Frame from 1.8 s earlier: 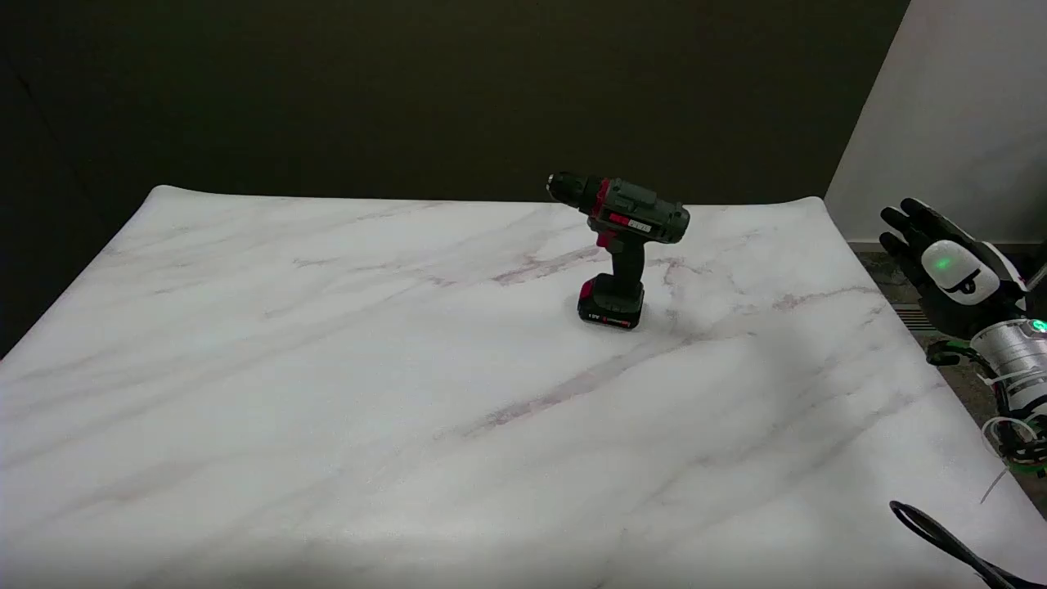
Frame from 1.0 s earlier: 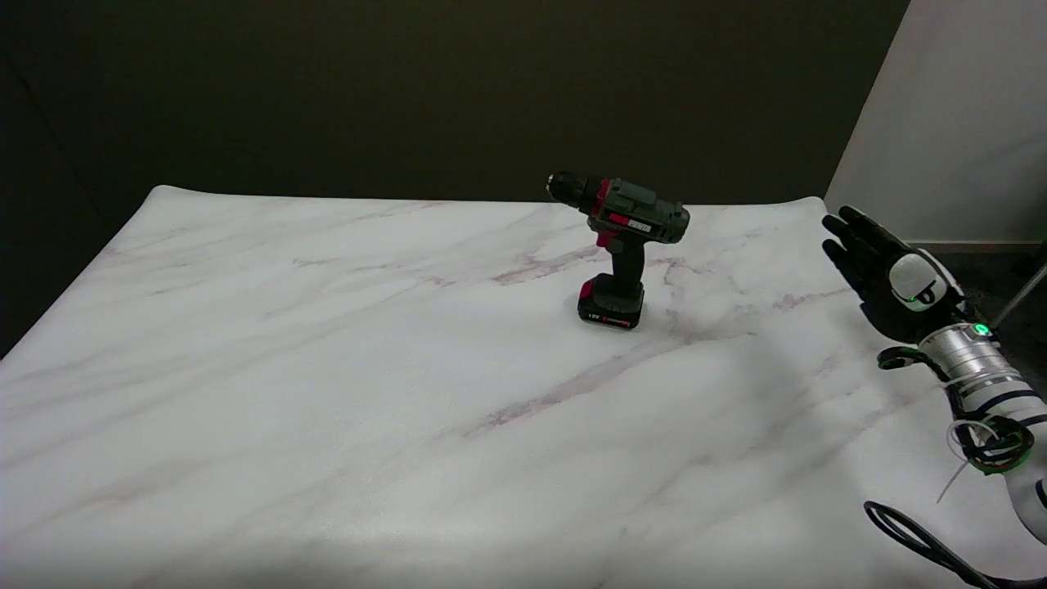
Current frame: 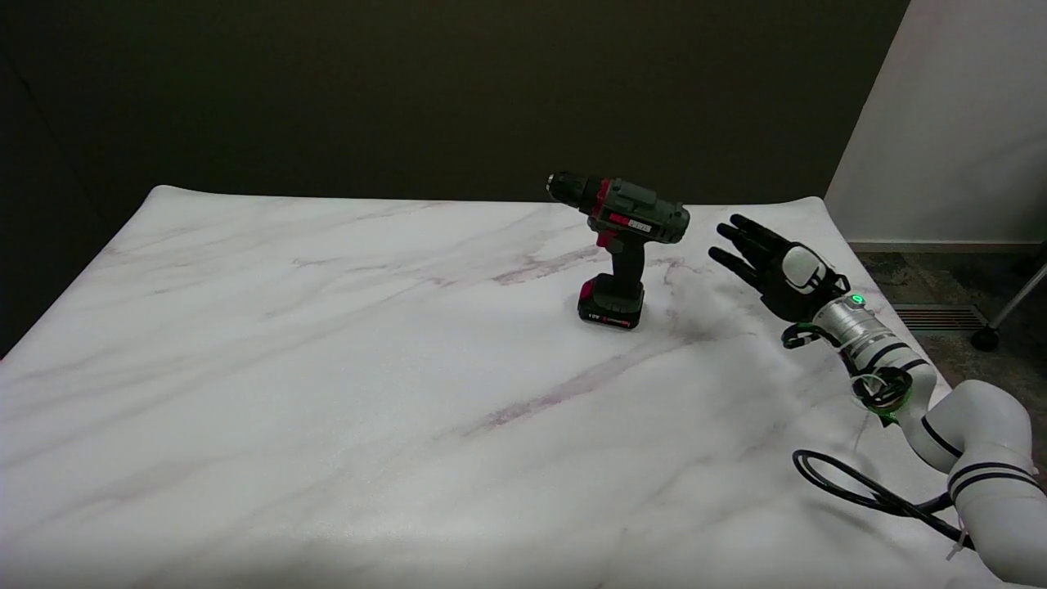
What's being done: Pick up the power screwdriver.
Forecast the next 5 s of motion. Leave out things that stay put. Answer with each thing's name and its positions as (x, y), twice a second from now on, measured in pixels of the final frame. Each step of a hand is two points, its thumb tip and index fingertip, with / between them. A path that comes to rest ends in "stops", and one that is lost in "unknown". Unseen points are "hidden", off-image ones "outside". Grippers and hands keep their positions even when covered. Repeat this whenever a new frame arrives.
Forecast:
five-fingered robot hand: (787, 262)/(733, 218) (728, 261)/(696, 218) (679, 266)/(664, 219) (656, 283)/(648, 224) (631, 285)/(634, 218) (617, 285)/(624, 219) (605, 285)/(618, 224) (611, 277)/(624, 218) (617, 269)/(630, 213) (615, 267)/(627, 214) (601, 268)/(616, 216)

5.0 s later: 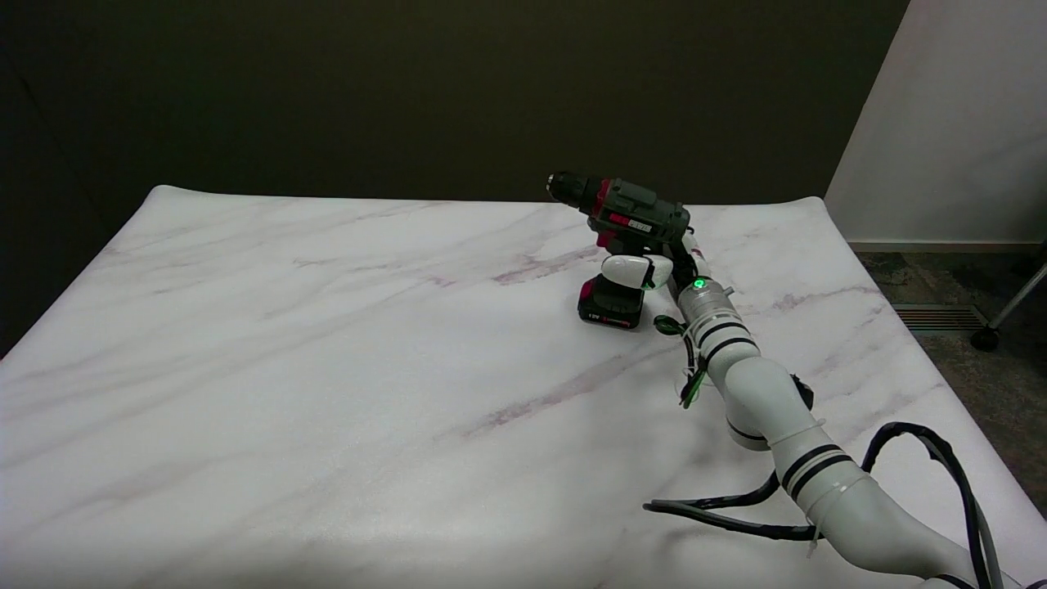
five-fingered robot hand: (602, 268)/(617, 216) (586, 267)/(607, 219) (576, 268)/(600, 221) (574, 265)/(602, 221) (563, 262)/(607, 221) (567, 258)/(611, 222) (575, 256)/(615, 225) (579, 256)/(616, 229) (576, 255)/(615, 231) (579, 283)/(612, 236) (580, 278)/(611, 238)

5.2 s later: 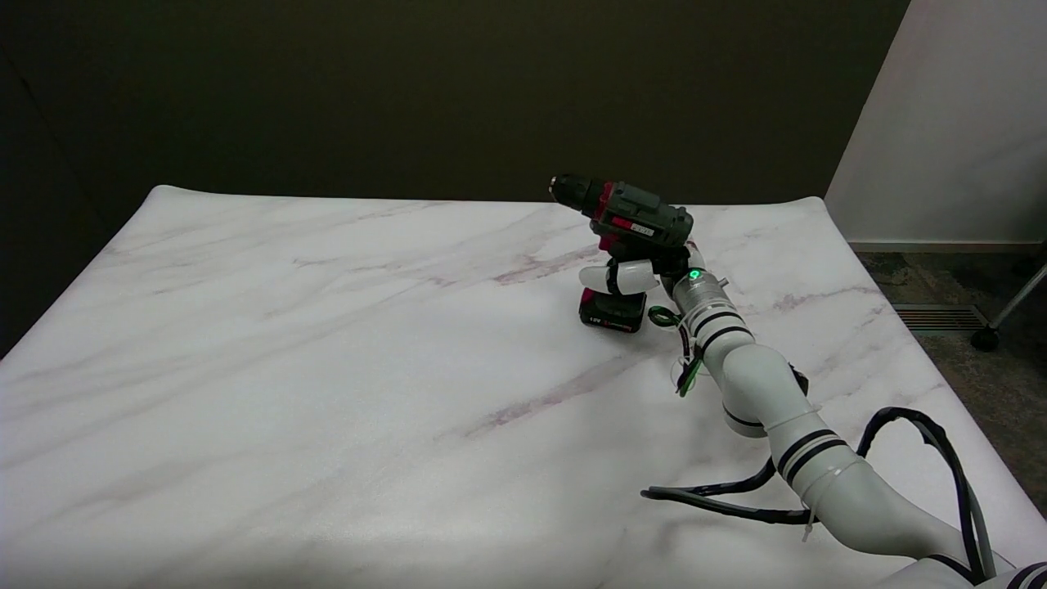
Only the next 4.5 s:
dark green and red power screwdriver: (623, 245) (625, 245) (627, 244) (633, 242) (634, 243) (645, 242) (670, 238) (695, 232) (705, 205) (705, 193)
five-fingered robot hand: (581, 276)/(610, 239) (582, 273)/(610, 239) (582, 273)/(610, 239) (587, 250)/(612, 232) (589, 249)/(613, 232) (600, 242)/(621, 228) (625, 234)/(646, 221) (649, 224)/(674, 214) (648, 195)/(682, 185) (654, 178)/(687, 170)

